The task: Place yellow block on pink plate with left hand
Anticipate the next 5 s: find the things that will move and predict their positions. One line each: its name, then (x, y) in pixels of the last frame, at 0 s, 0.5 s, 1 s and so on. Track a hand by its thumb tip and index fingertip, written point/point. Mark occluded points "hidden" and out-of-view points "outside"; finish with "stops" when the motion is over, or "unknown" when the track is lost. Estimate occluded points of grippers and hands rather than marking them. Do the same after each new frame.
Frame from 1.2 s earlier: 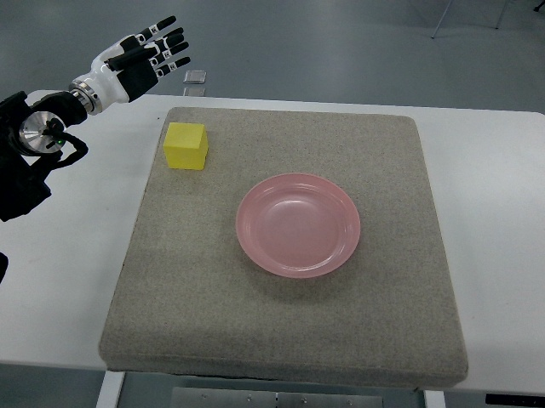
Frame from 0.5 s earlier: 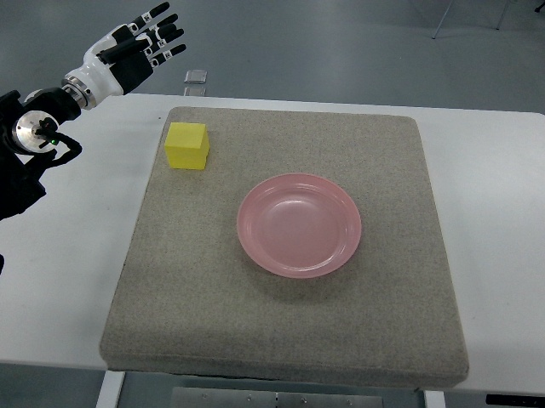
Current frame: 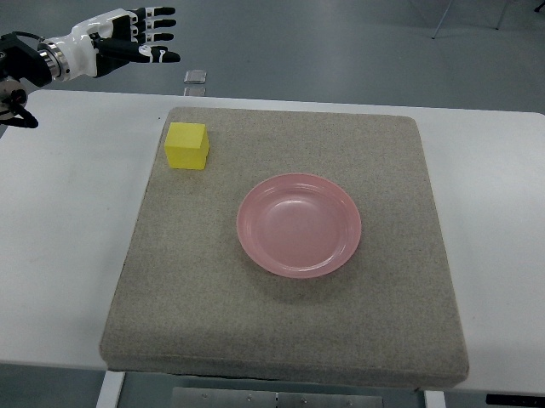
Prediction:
yellow block: (186, 146) (186, 146) (186, 146) (187, 146) (197, 152) (235, 174) (274, 196) (297, 212) (295, 216) stops
white and black robot hand: (179, 58)/(175, 11) (171, 114)/(192, 66) (170, 154)/(206, 106) (177, 166)/(209, 123) (188, 167)/(210, 130) (223, 188)/(253, 155) (259, 209)/(296, 179) (280, 224)/(321, 196) (279, 227)/(322, 197) (284, 215)/(347, 172) (238, 151)/(275, 115)

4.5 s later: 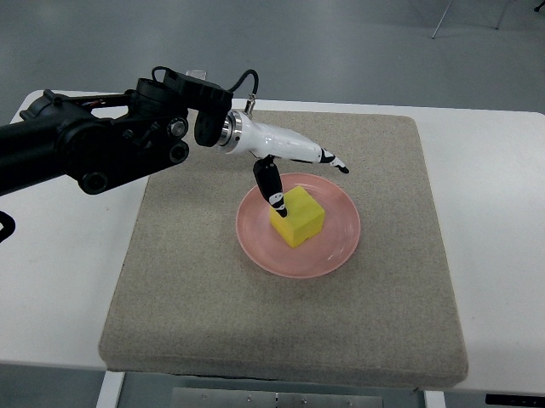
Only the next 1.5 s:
white and black robot hand: (284, 215)/(347, 172) (238, 151)/(275, 114) (191, 87)/(202, 56) (163, 48)/(158, 21)

